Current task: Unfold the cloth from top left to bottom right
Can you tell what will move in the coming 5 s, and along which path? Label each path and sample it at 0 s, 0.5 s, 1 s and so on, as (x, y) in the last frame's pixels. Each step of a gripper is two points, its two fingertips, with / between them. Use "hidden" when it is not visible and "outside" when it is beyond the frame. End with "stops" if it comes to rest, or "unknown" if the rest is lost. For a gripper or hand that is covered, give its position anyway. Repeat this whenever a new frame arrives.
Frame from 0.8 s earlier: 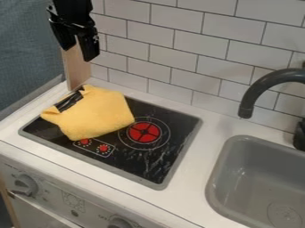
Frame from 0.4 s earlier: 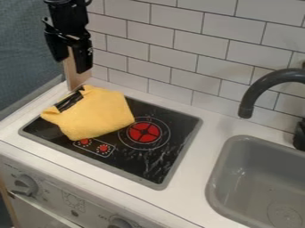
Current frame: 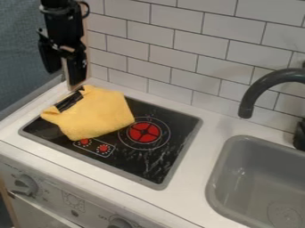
yellow cloth: (91, 113) (91, 113) (92, 113) (92, 113) (93, 113) (94, 111) (100, 104) (110, 107) (121, 116) (127, 124) (131, 129)
black robot gripper: (53, 72)/(76, 84) (55, 83)/(74, 94) (57, 95)/(73, 104) (59, 107)/(72, 114) (63, 112)/(71, 117) (67, 112)/(73, 116) (76, 100)/(81, 103) (103, 111)/(109, 114) (139, 141)/(145, 144) (156, 164)/(162, 167) (155, 163)/(168, 174)

